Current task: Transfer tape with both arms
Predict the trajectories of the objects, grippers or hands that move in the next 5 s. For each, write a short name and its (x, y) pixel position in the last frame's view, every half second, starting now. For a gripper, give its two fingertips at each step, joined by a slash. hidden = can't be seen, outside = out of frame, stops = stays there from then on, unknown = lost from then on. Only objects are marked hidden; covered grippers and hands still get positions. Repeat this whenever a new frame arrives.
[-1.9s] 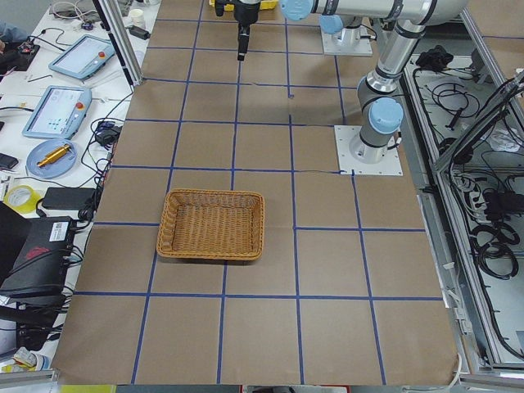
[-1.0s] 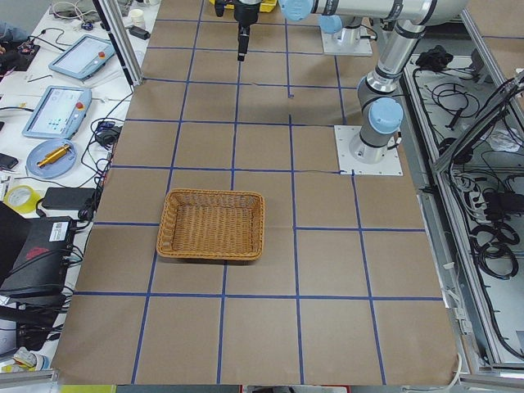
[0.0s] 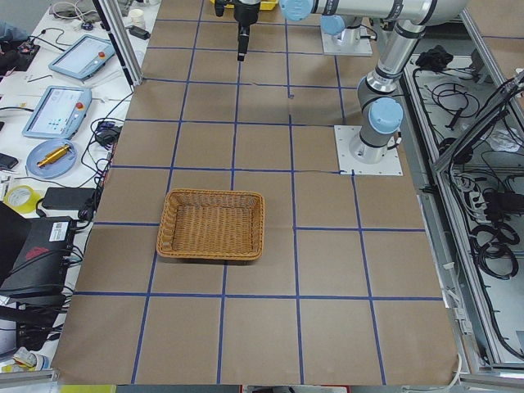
yellow tape roll: hidden hidden (234, 20) (233, 41) (233, 68) (235, 78) (236, 83) stops
left gripper: outside outside (233, 25)/(235, 21) (230, 45)/(232, 41) (226, 70)/(230, 66) (226, 76)/(231, 71) (225, 79)/(232, 74) outside outside outside outside
right gripper: (241, 61)/(242, 56) (241, 61)/(242, 56) (240, 61)/(242, 56) (240, 61)/(242, 57) (240, 62)/(242, 58) (240, 63)/(242, 59) (239, 68)/(241, 63) (237, 76)/(239, 70) (236, 85)/(237, 77) (235, 90)/(236, 82) (235, 91)/(235, 86)

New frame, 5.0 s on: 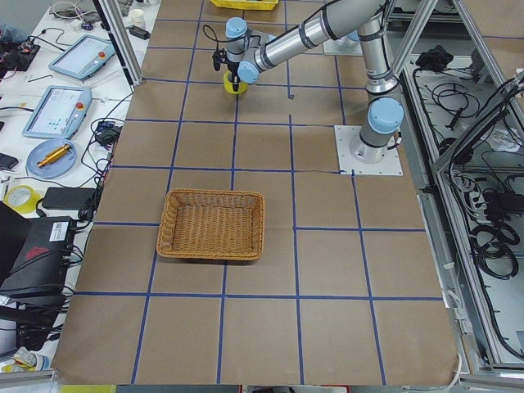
yellow tape roll: (236, 83) (230, 78) (225, 112) (220, 151) (213, 184) (207, 209) (207, 214) stops
right gripper: (236, 91)/(236, 86) (228, 87)/(229, 82) (219, 123)/(221, 118) (210, 164)/(212, 158) (199, 199)/(203, 194) (190, 221)/(196, 216) (184, 217)/(193, 209) (197, 179)/(205, 171) (219, 122)/(224, 116) (242, 66)/(243, 62) (249, 62)/(250, 58)

